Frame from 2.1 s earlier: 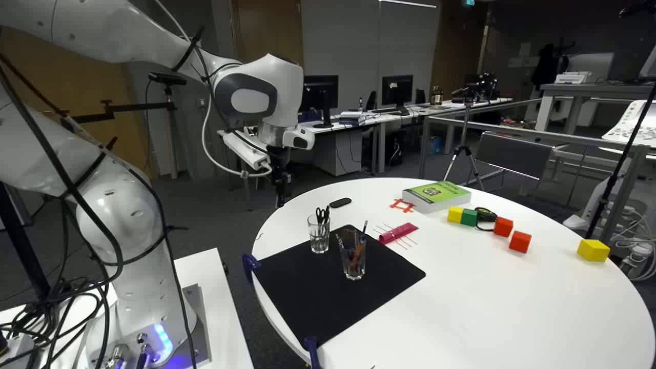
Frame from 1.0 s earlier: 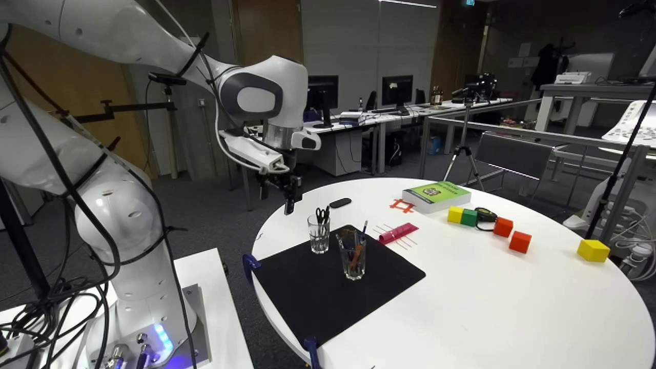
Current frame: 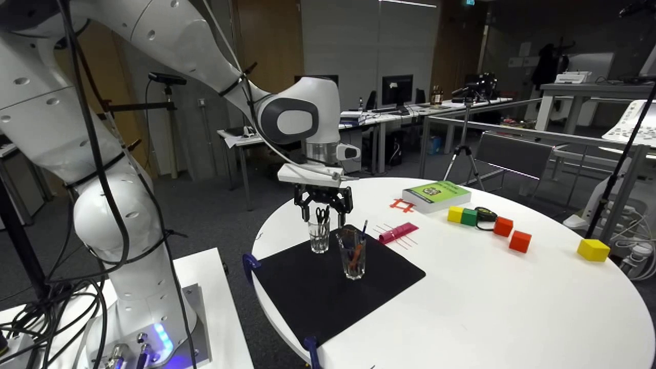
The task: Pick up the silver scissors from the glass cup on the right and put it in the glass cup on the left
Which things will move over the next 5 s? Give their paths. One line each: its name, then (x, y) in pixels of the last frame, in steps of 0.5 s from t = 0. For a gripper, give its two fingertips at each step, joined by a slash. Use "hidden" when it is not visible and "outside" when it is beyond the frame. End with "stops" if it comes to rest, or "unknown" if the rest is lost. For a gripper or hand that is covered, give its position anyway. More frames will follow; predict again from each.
silver scissors: (346, 252) (346, 252) (346, 252) (346, 252) (346, 252) (346, 252) (346, 252) (345, 252) (344, 250) (346, 245) (349, 233)
gripper: (340, 227)/(309, 222) (345, 231)/(314, 224) (352, 223)/(320, 220) (351, 223)/(320, 221) (350, 231)/(320, 230) (353, 234)/(324, 233) (349, 237)/(330, 236) (342, 238)/(340, 237) (344, 236)/(342, 236) (347, 234)/(345, 234) (350, 227)/(348, 227)

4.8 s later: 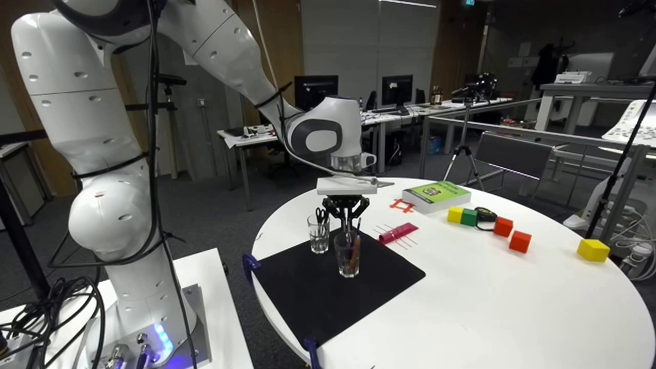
silver scissors: (348, 237) (349, 227) (349, 210) (346, 195) (336, 187) (326, 186) (321, 187) (320, 192) (319, 199) (319, 203) (320, 206)
gripper: (349, 231)/(347, 231) (351, 220)/(349, 220) (350, 203)/(348, 203) (347, 186)/(345, 187) (337, 177)/(335, 177) (324, 175)/(323, 175) (322, 177)/(320, 177) (321, 182)/(319, 182) (319, 189)/(318, 189) (318, 193)/(317, 193) (319, 195)/(317, 196)

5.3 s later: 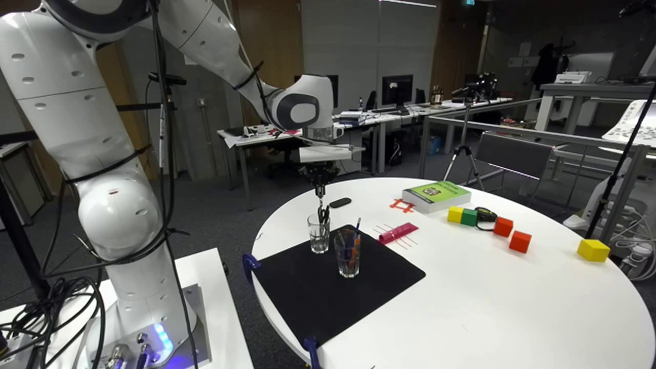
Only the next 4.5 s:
silver scissors: (321, 207) (321, 210) (321, 214) (321, 220) (320, 226) stops
gripper: (322, 196)/(320, 196) (323, 198)/(322, 199) (322, 201)/(320, 201) (321, 206)/(320, 206) (330, 205)/(314, 206) (342, 195)/(315, 197) (346, 186)/(319, 185) (344, 180)/(316, 176) stops

